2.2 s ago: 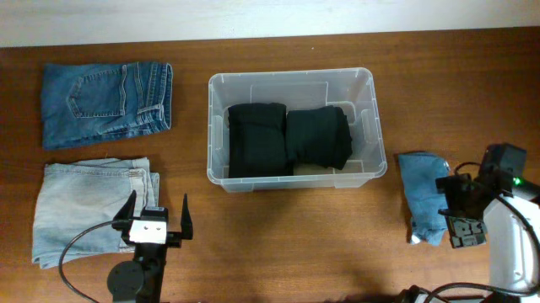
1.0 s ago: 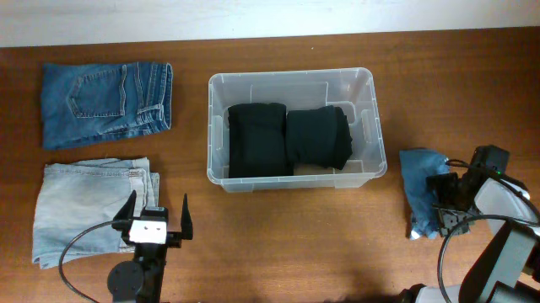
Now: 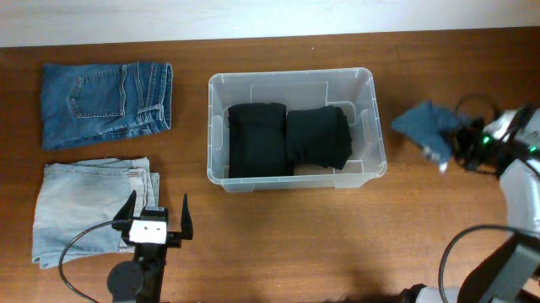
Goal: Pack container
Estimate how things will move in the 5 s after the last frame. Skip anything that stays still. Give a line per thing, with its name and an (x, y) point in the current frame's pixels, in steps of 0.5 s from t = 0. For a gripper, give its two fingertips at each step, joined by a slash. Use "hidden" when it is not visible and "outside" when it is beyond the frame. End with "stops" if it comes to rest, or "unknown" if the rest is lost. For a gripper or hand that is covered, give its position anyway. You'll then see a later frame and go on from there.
small blue folded garment: (429, 131) (365, 81) (305, 95) (314, 129) (318, 146) (318, 154) stops
robot's right gripper: (447, 131)/(447, 131) (392, 70)/(393, 70) (308, 98)/(308, 98) (328, 129)/(328, 130) (336, 143)/(354, 147) (334, 123)/(357, 127) (305, 146)/(306, 146) (297, 159)/(297, 159) (289, 134)/(289, 134) (287, 154)/(288, 154) (293, 136)/(302, 134)

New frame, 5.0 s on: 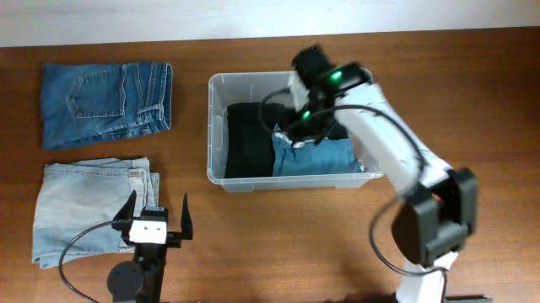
robot's left gripper: (135, 192)/(183, 194) (135, 192)/(183, 194) (135, 192)/(183, 194) (135, 192)/(183, 194) (135, 192)/(183, 194) (129, 186)/(179, 189) (100, 174)/(155, 176) (67, 104)/(120, 108) (18, 152)/(60, 140) outside/(42, 183) (29, 213)/(63, 197)
robot's right gripper: (293, 136)/(302, 134) (383, 108)/(434, 114) (521, 138)/outside (528, 168)/outside (513, 182)/(527, 224) stops

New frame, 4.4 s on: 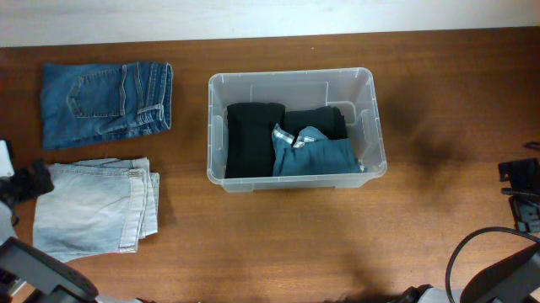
light blue folded jeans: (94, 210) (94, 210) (94, 210) (105, 210) (110, 210) (122, 210) (97, 186) (52, 93) (150, 70) (248, 47) (284, 55)
robot's left gripper: (2, 189)/(45, 174) (24, 217)/(59, 200) (41, 211)/(71, 196) (61, 211)/(84, 195) (64, 212)/(86, 195) (80, 209)/(80, 209) (45, 168)/(45, 167) (12, 73)/(12, 73) (148, 12)/(149, 12) (238, 15)/(238, 14) (316, 18)/(317, 18)

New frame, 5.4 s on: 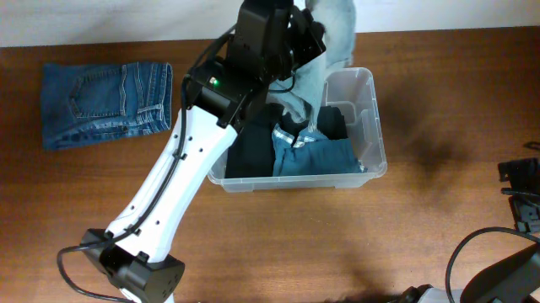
light blue folded jeans: (312, 61) (331, 80) (340, 96) (339, 97) (337, 105) (330, 119) (313, 122) (293, 129) (286, 133) stops
robot's left gripper: (321, 30)/(321, 29) (350, 51)/(351, 50) (351, 68)/(351, 67) (367, 48)/(368, 48) (343, 76)/(343, 75) (323, 91)/(324, 90) (285, 96)/(286, 96) (227, 90)/(267, 77) (216, 73)/(260, 71) (68, 57)/(110, 35) (31, 92)/(31, 92)

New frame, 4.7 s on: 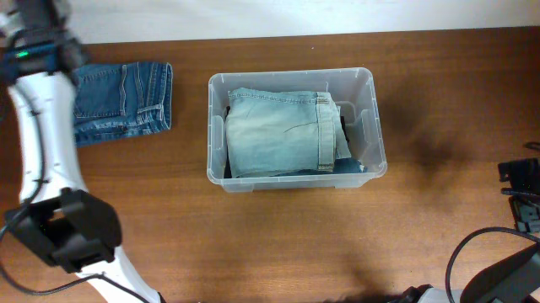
dark blue folded jeans: (106, 104) (106, 104) (106, 104) (106, 104) (106, 104) (106, 104) (108, 103) (117, 99) (125, 93) stops
robot's left gripper: (23, 80)/(60, 54) (40, 97)/(40, 97) (67, 125)/(67, 125) (102, 136)/(102, 136) (88, 86)/(88, 86) (63, 77)/(63, 77) (73, 118)/(73, 118) (100, 127)/(100, 127) (107, 108)/(114, 100) (60, 135)/(83, 104) (73, 124)/(93, 96)

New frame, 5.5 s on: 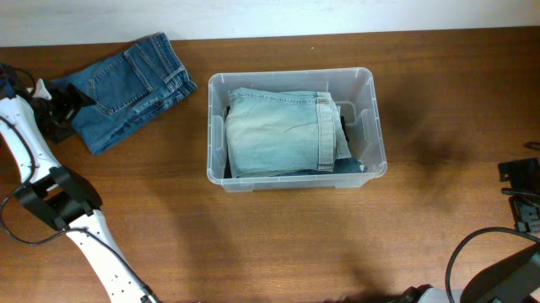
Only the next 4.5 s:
dark blue folded jeans: (125, 93) (125, 93) (126, 92) (127, 89) (143, 76) (184, 49) (277, 64) (327, 85) (330, 95) (332, 96)
robot's left gripper: (74, 126)/(93, 99) (77, 121)/(95, 94) (85, 115)/(94, 102) (91, 110)/(92, 108) (75, 63)/(77, 61) (140, 9)/(143, 8) (279, 39)/(283, 40) (341, 61)/(345, 63) (338, 77)/(342, 78) (339, 88)/(342, 89)

